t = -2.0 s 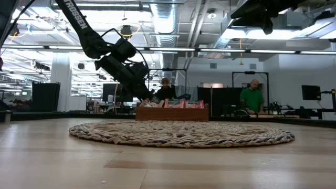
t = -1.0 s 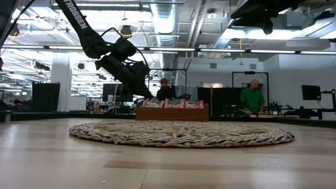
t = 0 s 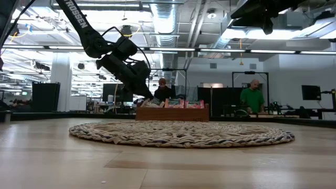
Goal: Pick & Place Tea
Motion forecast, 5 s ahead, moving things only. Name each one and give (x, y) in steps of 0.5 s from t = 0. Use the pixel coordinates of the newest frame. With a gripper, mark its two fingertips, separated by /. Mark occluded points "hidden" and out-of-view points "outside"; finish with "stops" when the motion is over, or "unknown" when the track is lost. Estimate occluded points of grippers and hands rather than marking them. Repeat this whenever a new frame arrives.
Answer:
robot's left gripper: (153, 98)/(153, 98) (152, 99)/(152, 99) (152, 99)/(152, 99) (152, 95)/(153, 95) (152, 87)/(155, 86) (152, 89)/(154, 89) (150, 91)/(153, 92) (150, 91)/(152, 93) (149, 93)/(151, 95) (149, 91)/(151, 94) (154, 93)/(155, 96)

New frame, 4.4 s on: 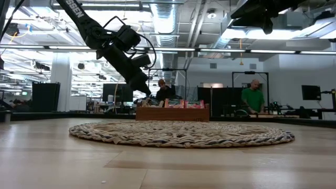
robot's left gripper: (149, 91)/(151, 94) (154, 93)/(156, 96) (151, 97)/(153, 100) (147, 96)/(148, 99) (134, 68)/(137, 66) (105, 52)/(107, 45) (90, 45)/(88, 35) (89, 46)/(87, 37) (93, 54)/(91, 47) (94, 64)/(92, 58) (94, 67)/(92, 61)
robot's right gripper: (231, 18)/(232, 24) (231, 18)/(232, 24) (231, 18)/(232, 24) (231, 18)/(232, 23) (232, 16)/(233, 21) (249, 30)/(250, 36) (248, 37)/(247, 45) (270, 31)/(266, 40) (271, 33)/(266, 41) (268, 43)/(263, 49) (265, 44)/(261, 51)

